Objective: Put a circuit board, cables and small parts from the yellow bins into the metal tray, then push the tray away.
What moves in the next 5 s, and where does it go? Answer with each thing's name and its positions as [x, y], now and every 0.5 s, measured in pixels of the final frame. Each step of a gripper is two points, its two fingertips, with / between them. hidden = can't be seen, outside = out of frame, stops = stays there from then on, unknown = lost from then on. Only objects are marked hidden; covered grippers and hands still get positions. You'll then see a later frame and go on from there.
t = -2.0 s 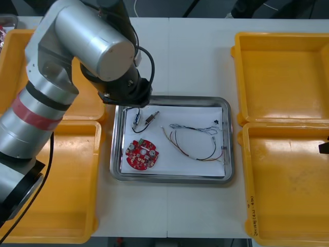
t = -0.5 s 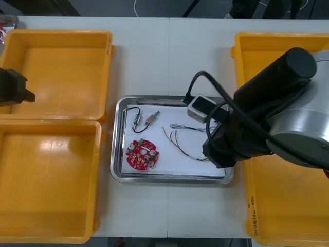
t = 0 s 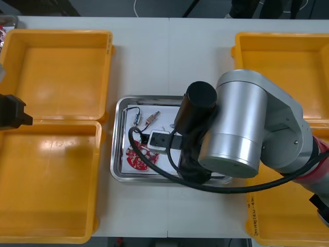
metal tray with electronic parts: [172, 139] [172, 139] [172, 139] [172, 139] [172, 139] [172, 137] [171, 131] [170, 119] [169, 110] [169, 99] [169, 90]
robot's left gripper: [30, 123]/[10, 126] [23, 137]/[3, 140] stops
robot's right gripper: [186, 171]/[190, 152] [180, 179]/[180, 160] [173, 185]/[173, 167] [172, 191]/[173, 173] [169, 192]/[169, 174] [170, 182]/[170, 177] [169, 174]/[169, 169] [170, 162]/[170, 157] [168, 148]/[168, 143] [166, 138]/[166, 134] [166, 128]/[166, 124]

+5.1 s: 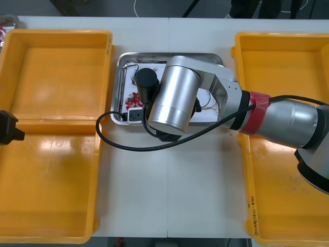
metal tray with electronic parts: [169, 88] [169, 79] [170, 69] [174, 60] [176, 57] [172, 54] [170, 50] stops
robot's right gripper: [166, 126]/[166, 122] [165, 117]/[165, 113] [166, 105]/[166, 101] [170, 95]/[170, 91] [170, 91]/[170, 87] [166, 88]/[166, 84] [164, 84]/[165, 80] [163, 89]/[164, 73] [159, 92]/[163, 76] [175, 97]/[186, 83] [210, 98]/[225, 88]

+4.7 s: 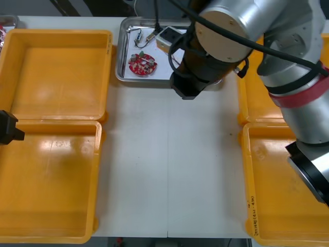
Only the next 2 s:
robot's right gripper: [181, 93]/[194, 80] [232, 98]/[248, 93] [283, 106]/[302, 105] [309, 124]/outside [312, 133]/outside

